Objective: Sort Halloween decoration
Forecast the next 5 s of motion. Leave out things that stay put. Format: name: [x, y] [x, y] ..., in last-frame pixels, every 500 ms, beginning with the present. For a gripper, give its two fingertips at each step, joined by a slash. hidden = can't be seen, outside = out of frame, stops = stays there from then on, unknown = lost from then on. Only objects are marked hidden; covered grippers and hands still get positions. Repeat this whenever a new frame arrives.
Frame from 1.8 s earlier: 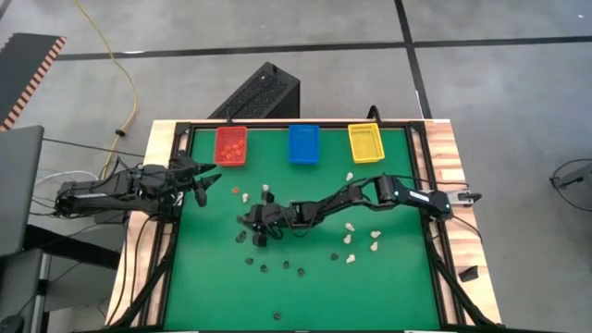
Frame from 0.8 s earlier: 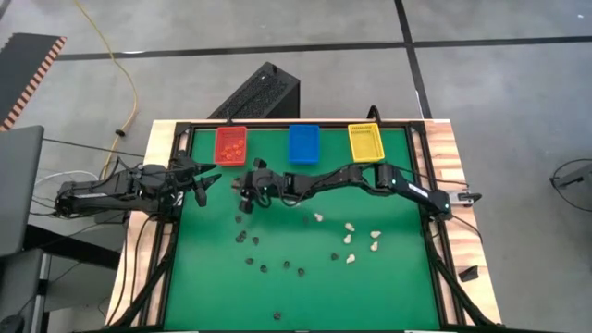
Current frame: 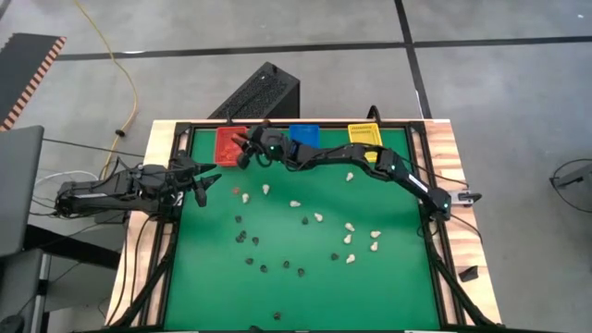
small orange pumpkin: [235, 137] [228, 145] [230, 149] stops
robot's right gripper: [234, 139]/[238, 135] [228, 145]/[232, 141] [230, 147]/[236, 139] [237, 150]/[241, 140] [275, 160]/[277, 150] [343, 140]/[348, 128] [348, 175]/[353, 164] [311, 196]/[315, 185] [285, 198]/[286, 188] [254, 205]/[255, 195] [237, 206]/[238, 194]

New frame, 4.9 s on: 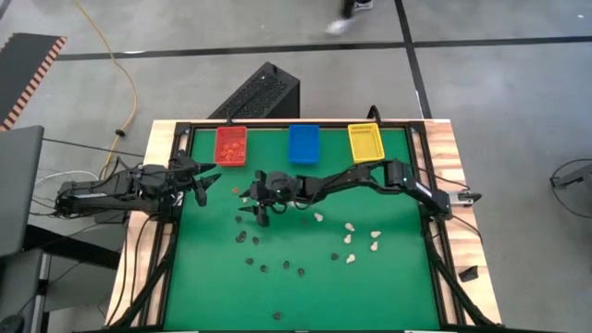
robot's right gripper: [239, 208]/[240, 196] [234, 201]/[235, 189] [233, 194]/[235, 183] [228, 181]/[232, 172] [229, 187]/[234, 177] [233, 193]/[238, 184] [231, 205]/[235, 195] [231, 200]/[235, 190] [233, 200]/[236, 191] stops

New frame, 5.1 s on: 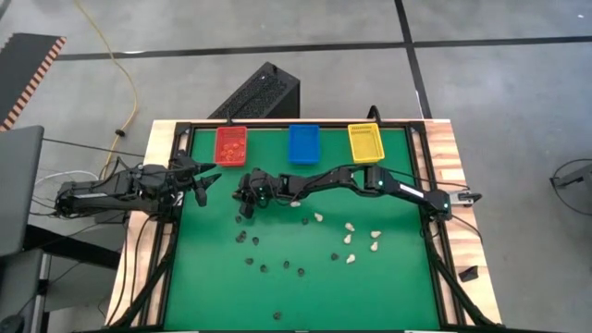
small orange pumpkin: [235, 193] [233, 172] [231, 151] [233, 144] stops
robot's right gripper: [234, 195]/[235, 193] [226, 185]/[227, 182] [230, 152]/[232, 150] [234, 144]/[236, 142] [233, 145]/[237, 140] [231, 144]/[235, 139] [250, 130]/[253, 123] [362, 123]/[365, 113] [396, 132]/[400, 123] [393, 168]/[394, 158] [378, 186]/[378, 178]

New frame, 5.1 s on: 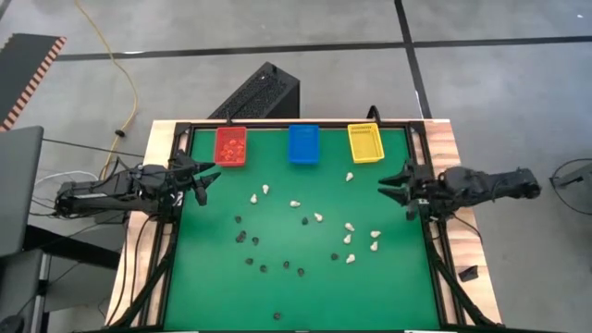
small white skull: [318, 217] [318, 217] [318, 217] [318, 217] [318, 217] [318, 217] [318, 217] [317, 217] [322, 209] [338, 183] hidden
robot's right gripper: [375, 190]/[375, 182] [362, 209]/[361, 202] [351, 220]/[351, 211] [339, 216]/[341, 204] [317, 225]/[318, 212] [311, 224]/[313, 212] [313, 226]/[316, 215] [315, 223]/[316, 218] [316, 212]/[318, 206] [331, 184]/[334, 179] [356, 150]/[361, 147]

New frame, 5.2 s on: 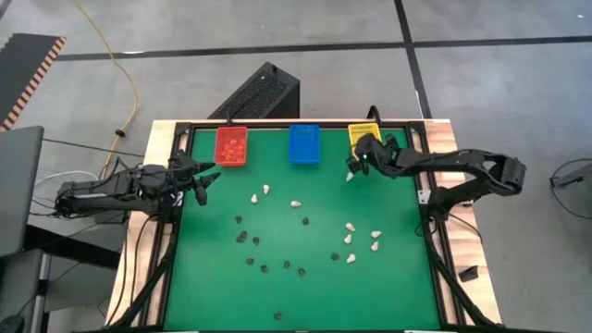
small white skull: [350, 227] [350, 227] [350, 227] [350, 227] [350, 227] [350, 227] [350, 227] [349, 226] [348, 225] [347, 202] [351, 176]
robot's right gripper: [359, 147]/[364, 145] [353, 146]/[362, 141] [350, 152]/[358, 145] [362, 195]/[366, 185] [354, 229]/[358, 217] [347, 226]/[353, 215] [345, 231]/[351, 220] [345, 229]/[349, 223] [344, 227]/[347, 224] [342, 209]/[345, 206] [347, 173]/[351, 171]

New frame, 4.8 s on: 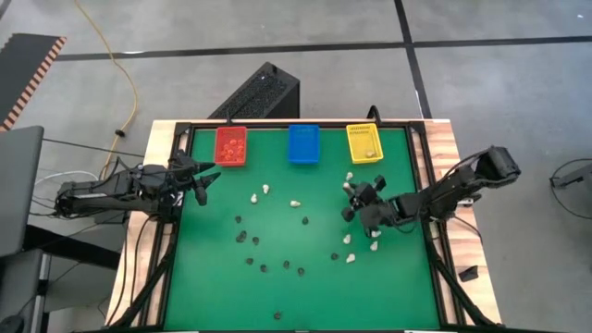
small white skull: [347, 187] [356, 159] [363, 145] hidden hidden [357, 154] stops
robot's right gripper: [344, 187]/[347, 184] [353, 157]/[357, 154] [360, 144]/[365, 142] [357, 142]/[363, 140] [350, 133]/[359, 129] [361, 160]/[369, 154] [359, 178]/[366, 171] [356, 182]/[364, 176] [350, 178]/[359, 173] [344, 179]/[352, 174] [343, 182]/[352, 178]

